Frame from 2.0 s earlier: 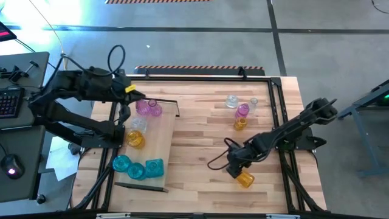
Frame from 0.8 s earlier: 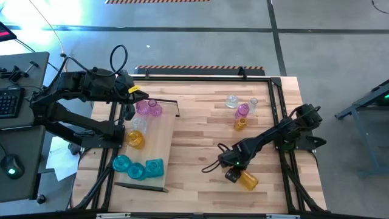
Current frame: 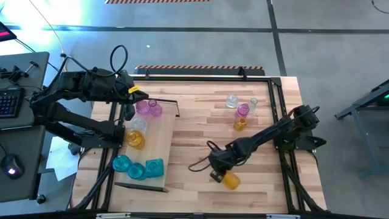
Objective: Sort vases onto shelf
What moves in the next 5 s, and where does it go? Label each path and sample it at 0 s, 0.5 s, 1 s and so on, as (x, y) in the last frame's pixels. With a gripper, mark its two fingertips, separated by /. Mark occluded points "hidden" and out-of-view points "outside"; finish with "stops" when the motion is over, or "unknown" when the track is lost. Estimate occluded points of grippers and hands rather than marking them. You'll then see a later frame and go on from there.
amber glass bottle vase: (229, 178) (199, 153) (175, 131) (162, 136) (150, 141) (150, 142) (151, 144) stops
robot's left gripper: (148, 96)/(148, 96) (145, 95)/(145, 95) (130, 93)/(130, 93) (127, 93)/(127, 93) stops
robot's right gripper: (218, 173)/(220, 170) (188, 145)/(191, 141) (170, 122)/(172, 117) (151, 122)/(154, 117) (142, 132)/(144, 127) (144, 138)/(145, 133) (143, 139)/(145, 132) (142, 128)/(145, 120) (164, 140)/(164, 140) (164, 156)/(164, 156) (164, 163)/(164, 163)

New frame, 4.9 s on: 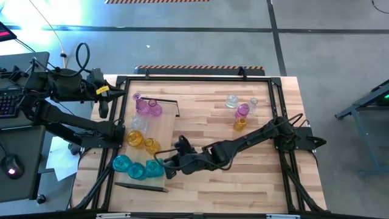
robot's left gripper: (127, 93)/(127, 93) (127, 93)/(127, 93) (127, 94)/(127, 94) (127, 94)/(127, 94) (127, 94)/(127, 94) (127, 94)/(127, 94) (127, 93)/(127, 94) (127, 93)/(127, 94) (130, 94)/(130, 94) (141, 83)/(141, 83) (149, 78)/(149, 79)
robot's right gripper: (164, 161)/(164, 161) (163, 168)/(163, 168) (161, 176)/(161, 176) (167, 163)/(167, 163) (165, 156)/(165, 156) (161, 161)/(161, 161) (161, 165)/(161, 165) (171, 154)/(171, 154) (201, 132)/(201, 132) (219, 126)/(224, 119) (251, 125)/(257, 118)

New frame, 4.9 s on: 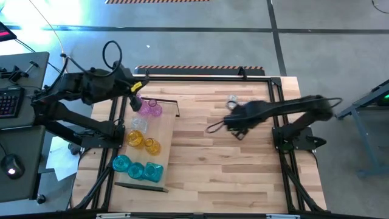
robot's left gripper: (149, 80)/(149, 81) (155, 71)/(155, 72) (171, 65)/(171, 65) (168, 62)/(169, 63) (171, 63)/(171, 63) stops
robot's right gripper: (243, 126)/(250, 119) (264, 116)/(270, 113) (241, 115)/(246, 110) (234, 107)/(240, 102) (236, 100)/(242, 95) (232, 102)/(238, 98) (231, 99)/(237, 95) (233, 96)/(238, 91) (232, 101)/(235, 95) (229, 100)/(232, 94) (228, 95)/(231, 88)

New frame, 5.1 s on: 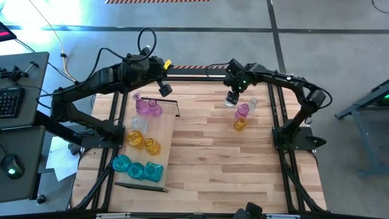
round clear glass vase: (230, 100) (228, 100) (226, 101) (223, 105) (206, 108) (187, 115) (171, 124) (162, 123) (160, 120) (161, 122) (162, 123)
robot's left gripper: (173, 66)/(173, 66) (172, 67)/(172, 67) (171, 68)/(172, 68) (171, 68)/(172, 68) (171, 68)/(171, 68) (154, 61)/(154, 61) (153, 67)/(153, 67) (149, 98)/(149, 99) (149, 111)/(149, 111) (154, 122)/(154, 122) (159, 121)/(159, 121)
robot's right gripper: (229, 97)/(232, 91) (227, 101)/(230, 96) (226, 100)/(228, 97) (223, 103)/(225, 100) (207, 104)/(208, 101) (192, 116)/(191, 111) (176, 122)/(174, 118) (166, 121)/(165, 116) (164, 118)/(164, 114) (166, 121)/(166, 117) (166, 121)/(166, 117)

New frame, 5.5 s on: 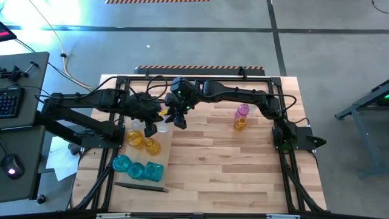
robot's left gripper: (163, 120)/(163, 120) (162, 123)/(162, 123) (160, 122)/(160, 123) (159, 118)/(159, 118) (156, 115)/(156, 115) (156, 115)/(156, 115) (155, 114)/(155, 114) (155, 111)/(155, 111) (153, 110)/(153, 110) stops
robot's right gripper: (166, 121)/(166, 117) (164, 124)/(164, 120) (161, 123)/(161, 119) (160, 118)/(160, 115) (159, 123)/(159, 119) (158, 125)/(158, 121) (158, 126)/(158, 121) (158, 127)/(158, 123) (157, 126)/(157, 121) (157, 127)/(157, 121) (151, 116)/(152, 108)

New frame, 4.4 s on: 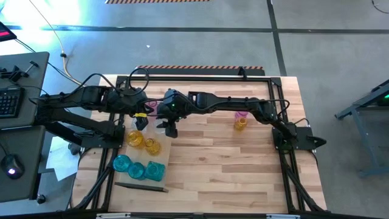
robot's left gripper: (153, 110)/(153, 110) (153, 109)/(153, 109) (142, 103)/(142, 103) (135, 101)/(135, 101) stops
robot's right gripper: (157, 127)/(157, 121) (152, 121)/(152, 113) (154, 116)/(155, 114) (163, 123)/(163, 123) (167, 126)/(167, 126) (167, 127)/(167, 127) (167, 121)/(167, 121) (163, 117)/(163, 117) (162, 117)/(162, 117) stops

